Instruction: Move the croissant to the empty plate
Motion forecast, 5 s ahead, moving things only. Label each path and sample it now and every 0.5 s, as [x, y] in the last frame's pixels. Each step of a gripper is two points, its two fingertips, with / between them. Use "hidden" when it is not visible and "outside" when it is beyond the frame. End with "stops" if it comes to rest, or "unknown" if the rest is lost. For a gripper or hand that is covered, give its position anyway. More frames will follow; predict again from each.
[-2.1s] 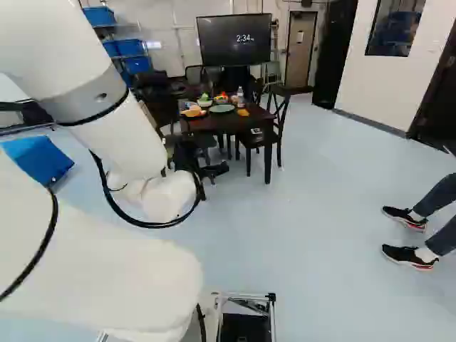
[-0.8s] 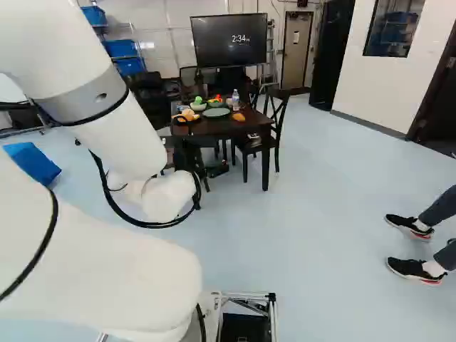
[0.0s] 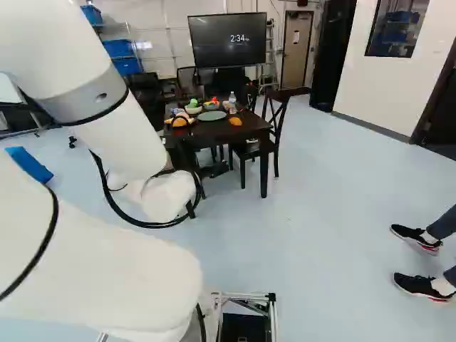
golden brown croissant: [235, 121] [231, 125] [226, 128] [219, 133] [213, 138] [213, 144] [219, 150] [221, 154] [219, 158] [217, 161] [217, 164]

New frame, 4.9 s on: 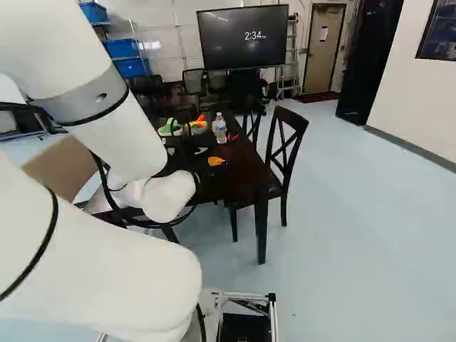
black gripper with orange fingertips: [175, 170]/[226, 162] [175, 164]/[224, 156] [175, 152]/[221, 144] [176, 145]/[217, 138] [178, 145]/[215, 137] [183, 149]/[216, 141] [189, 155]/[220, 148] [191, 156]/[222, 148] [193, 158]/[223, 148] [194, 160]/[224, 149] [195, 162]/[224, 152]

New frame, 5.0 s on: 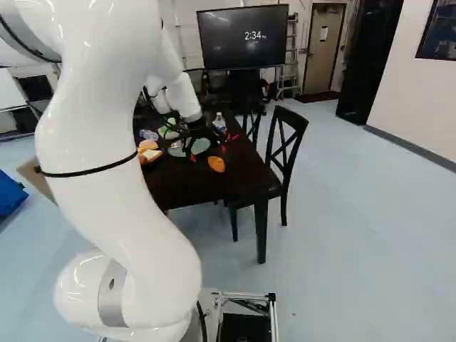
black gripper with orange fingertips: [195, 162]/[224, 152] [196, 165]/[225, 156] [197, 165]/[226, 157] [198, 165]/[227, 157] [200, 165]/[229, 157] [202, 166]/[229, 156] [202, 168]/[227, 153] [203, 168]/[227, 153] [203, 170]/[227, 154] [205, 170]/[225, 156] [209, 168]/[223, 158]

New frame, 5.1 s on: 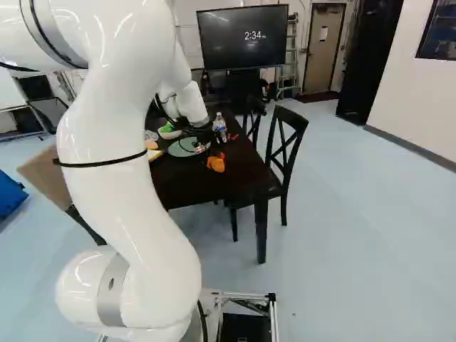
golden brown croissant: [217, 164] [217, 164] [217, 164] [216, 158] [214, 151] [209, 142] [203, 137] [197, 135] [192, 137] [188, 141] [187, 145]
black gripper with orange fingertips: [209, 168]/[222, 158] [209, 167]/[222, 159] [210, 167]/[222, 159] [209, 162]/[222, 152] [208, 155]/[220, 145] [202, 145]/[215, 136] [196, 139]/[208, 131] [190, 137]/[203, 129] [186, 139]/[197, 131] [182, 143]/[194, 135] [178, 147]/[196, 135]

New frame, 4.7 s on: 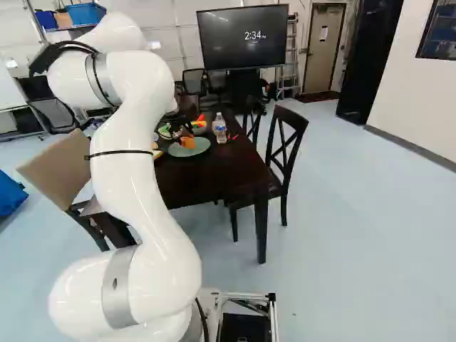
black gripper with orange fingertips: [181, 145]/[193, 137] [175, 148]/[197, 134] [173, 145]/[199, 125] [174, 144]/[201, 125] [176, 144]/[203, 126] [178, 145]/[208, 129] [181, 146]/[212, 134] [184, 147]/[217, 135] [190, 150]/[225, 138] [197, 155]/[231, 143] [202, 158]/[234, 147]

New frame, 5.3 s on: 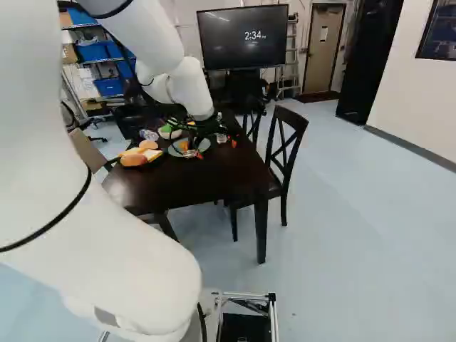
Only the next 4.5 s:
black gripper with orange fingertips: [202, 159]/[234, 148] [202, 160]/[234, 149] [201, 161]/[233, 151] [198, 163]/[232, 153] [191, 163]/[229, 155] [184, 163]/[227, 156] [179, 165]/[225, 158] [177, 167]/[225, 160] stops

